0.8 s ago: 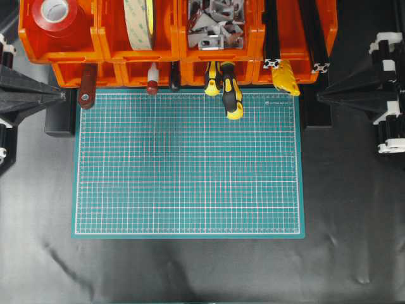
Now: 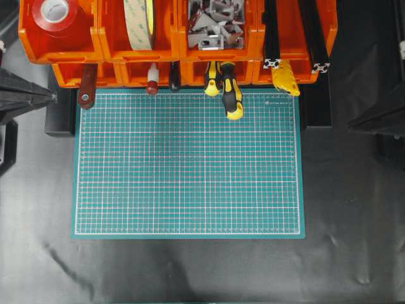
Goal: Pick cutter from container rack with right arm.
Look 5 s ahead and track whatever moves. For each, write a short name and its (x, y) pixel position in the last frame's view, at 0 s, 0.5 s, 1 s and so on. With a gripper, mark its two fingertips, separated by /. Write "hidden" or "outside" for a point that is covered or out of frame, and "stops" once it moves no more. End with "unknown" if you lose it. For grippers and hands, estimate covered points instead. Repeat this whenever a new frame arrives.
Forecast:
yellow utility cutter: (282, 67) (282, 67) (282, 67) (282, 67) (282, 67) (282, 67) (282, 67) (278, 69) (277, 76) (264, 107) (240, 152)
robot's left gripper: (43, 99)/(42, 105) (42, 99)/(41, 105) (42, 99)/(41, 105) (42, 100)/(42, 106) (44, 100)/(43, 106) (39, 100)/(39, 106) (37, 100)/(37, 107) (36, 100)/(35, 106) (32, 99)/(31, 105) (29, 98)/(28, 104) (26, 98)/(26, 104)
robot's right gripper: (361, 131)/(358, 121) (314, 157)/(312, 148) (311, 137)/(312, 129) (304, 157)/(308, 114) (282, 144)/(288, 102) (271, 130)/(281, 90) (272, 126)/(281, 89) (272, 122)/(276, 102) (270, 129)/(275, 110) (278, 151)/(283, 131) (278, 200)/(282, 179)

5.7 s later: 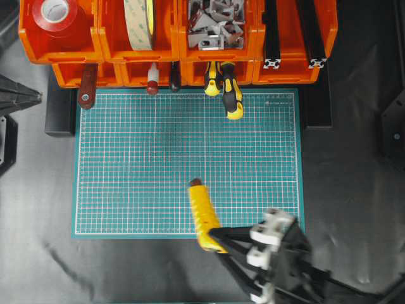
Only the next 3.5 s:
yellow utility cutter: (205, 217) (179, 198) (177, 180) (181, 172) (184, 166) (198, 161) (210, 158) (214, 158)
robot's right gripper: (215, 281)/(210, 264) (184, 253)/(176, 238) (183, 228)/(175, 214) (190, 225)/(182, 211) (192, 215)/(184, 200) (196, 218)/(188, 202) (211, 236)/(198, 201) (230, 222)/(225, 178)

